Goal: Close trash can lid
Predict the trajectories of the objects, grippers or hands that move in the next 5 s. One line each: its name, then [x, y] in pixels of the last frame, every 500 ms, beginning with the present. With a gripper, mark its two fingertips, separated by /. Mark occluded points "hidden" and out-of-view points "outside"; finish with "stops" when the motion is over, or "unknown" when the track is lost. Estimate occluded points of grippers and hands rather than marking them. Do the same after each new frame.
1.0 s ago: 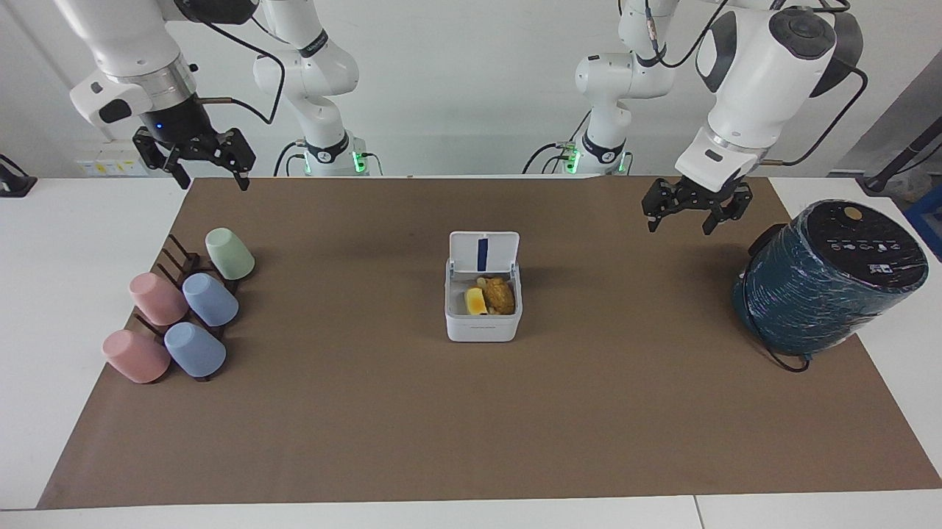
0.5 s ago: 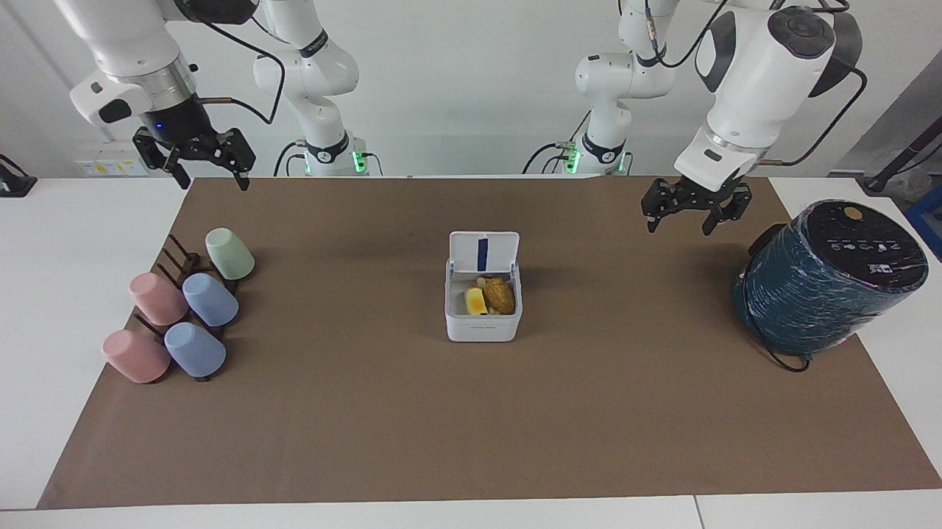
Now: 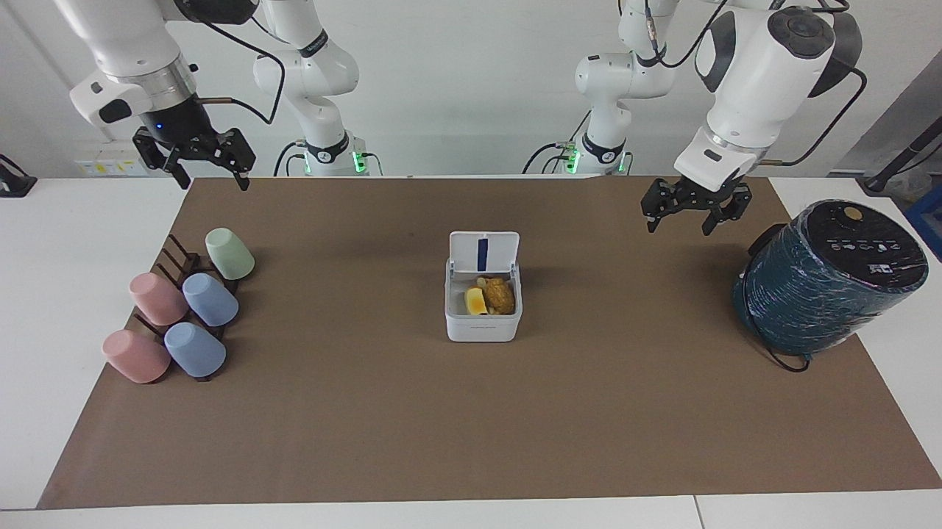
white trash can lid: [483, 251] [483, 251] [483, 251] [483, 251] [483, 251] [483, 251] [483, 256] [483, 262] [483, 268] [483, 273] [483, 283]
robot's left gripper: [654, 229]/[705, 230] [637, 227]/[688, 229] [575, 215]/[622, 215] [530, 209]/[543, 208] [509, 221]/[510, 221] [489, 227]/[489, 227] [479, 242]/[480, 242] [485, 257]/[486, 257] [489, 272]/[490, 272] [487, 280]/[487, 280] [484, 299]/[484, 299]

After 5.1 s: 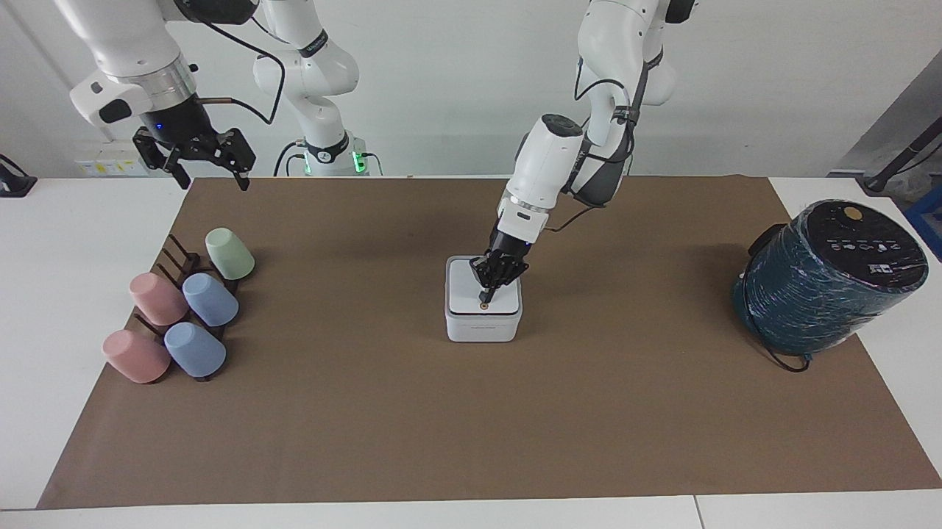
robot's left gripper: [484, 302]/[484, 302] [487, 309]/[487, 309] [486, 311]/[486, 311] [484, 304]/[485, 304] [525, 286]/[525, 286] [610, 251]/[610, 251] [661, 224]/[663, 224] [668, 206]/[673, 206] [668, 206]/[696, 206] [657, 206]/[708, 206] [657, 208]/[708, 208]

